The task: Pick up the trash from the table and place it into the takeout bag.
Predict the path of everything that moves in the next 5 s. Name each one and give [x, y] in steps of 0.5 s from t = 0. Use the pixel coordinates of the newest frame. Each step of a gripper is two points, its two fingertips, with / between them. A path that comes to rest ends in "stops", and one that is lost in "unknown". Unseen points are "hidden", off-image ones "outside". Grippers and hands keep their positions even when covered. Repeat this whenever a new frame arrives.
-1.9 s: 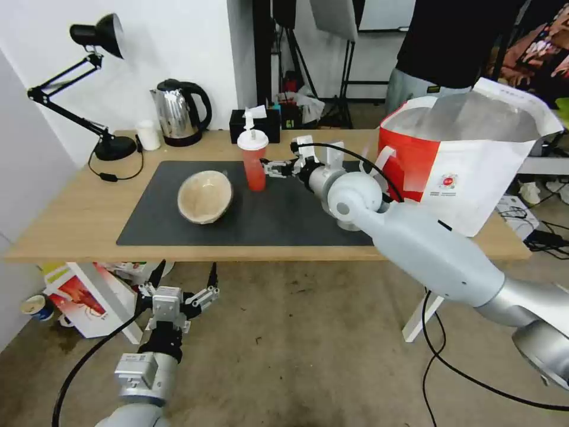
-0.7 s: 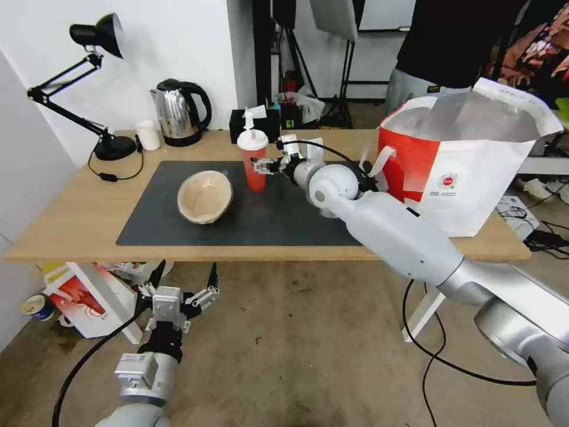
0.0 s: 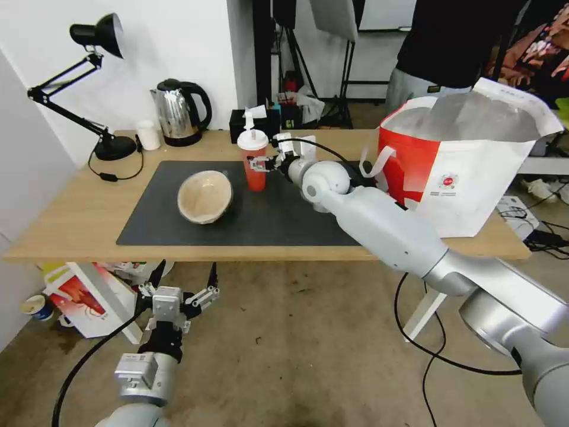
red drink cup with white lid: [254, 160] [254, 160] [254, 160] [254, 160] [254, 159] [256, 154] [266, 131] [285, 88] [321, 54] [373, 41] [416, 60]
robot's right gripper: [278, 151]/[248, 157] [271, 153]/[242, 159] [268, 154]/[239, 160] [268, 151]/[241, 156] [260, 150]/[244, 153] [257, 151]/[251, 152] [268, 115]/[265, 115] [284, 77]/[281, 78] [322, 37]/[318, 37] [372, 28]/[368, 28] [414, 48]/[410, 48]

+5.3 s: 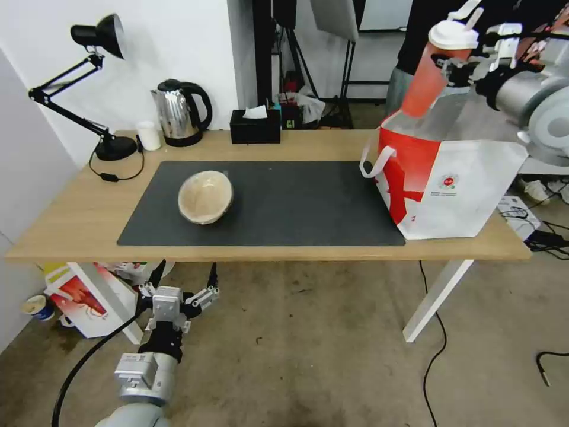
red drink cup with white lid: [439, 65] [459, 69] [469, 75] [479, 87] [481, 101] hidden hidden hidden hidden hidden hidden
robot's right gripper: [437, 55]/[433, 55] [458, 59]/[455, 60] [470, 65]/[466, 65] [481, 79]/[476, 79] [483, 88]/[479, 89] [500, 87]/[471, 95] [523, 89]/[471, 106] [527, 88]/[475, 107] [524, 83]/[471, 102] [529, 17]/[474, 15] [507, 43]/[456, 31]

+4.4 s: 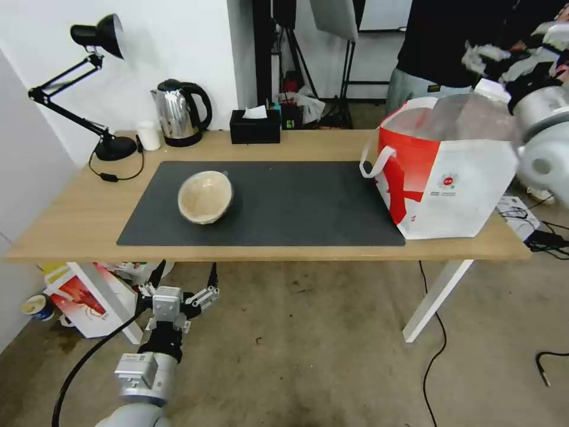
robot's right gripper: [523, 24]/[469, 25] [514, 39]/[462, 27] [476, 75]/[420, 68] [435, 137]/[381, 134] [408, 166]/[354, 169] [402, 204]/[348, 208] [424, 235]/[369, 232] [425, 255]/[370, 252] [418, 259]/[365, 258] stops

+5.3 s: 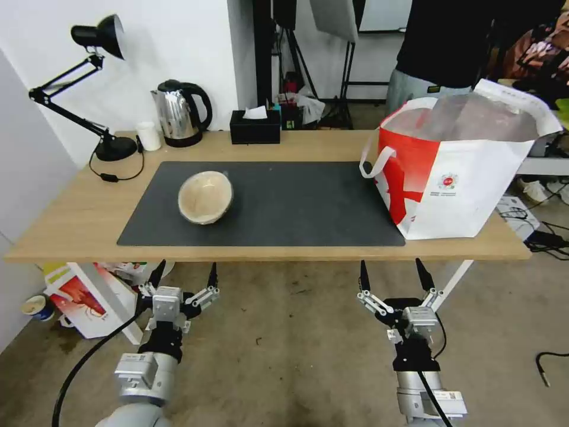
robot's left gripper: [166, 262]/[214, 265] [166, 262]/[214, 265] [166, 262]/[214, 265] [166, 262]/[214, 265] [140, 250]/[189, 250] [82, 221]/[134, 217] [80, 216]/[124, 205] [99, 210]/[123, 188] [122, 213]/[134, 187] [129, 217]/[136, 188] [141, 227]/[146, 196]

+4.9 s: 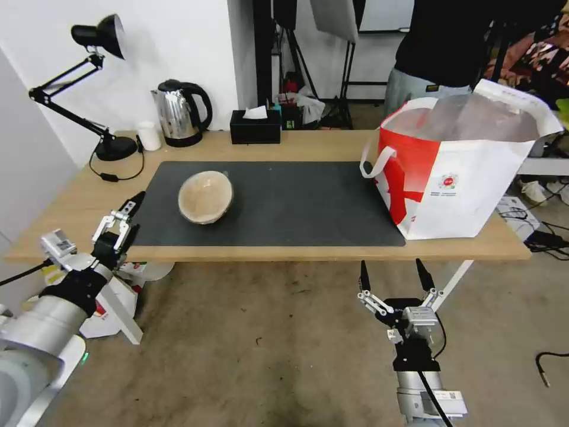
robot's left gripper: [135, 221]/[140, 191] [162, 246]/[166, 211] [159, 251]/[169, 220] [150, 242]/[160, 211] [148, 230]/[158, 200] [143, 228]/[153, 197] [145, 224]/[156, 193] [155, 221]/[165, 190] [171, 222]/[182, 193] [179, 223]/[191, 194] [181, 221]/[193, 193]

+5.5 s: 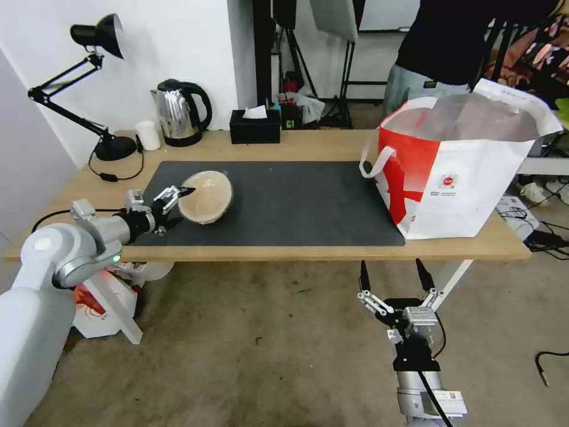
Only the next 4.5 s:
beige disposable bowl: [205, 197] [205, 197] [205, 197] [205, 197] [205, 197] [205, 197] [205, 197] [215, 192] [215, 190] [209, 176]
robot's left gripper: [183, 219]/[195, 191] [187, 220]/[199, 193] [191, 218]/[202, 190] [191, 218]/[203, 191] [190, 219]/[202, 192] [195, 220]/[206, 193] [196, 219]/[207, 195] [204, 212]/[209, 201] [203, 206]/[203, 206] [197, 197]/[197, 197]

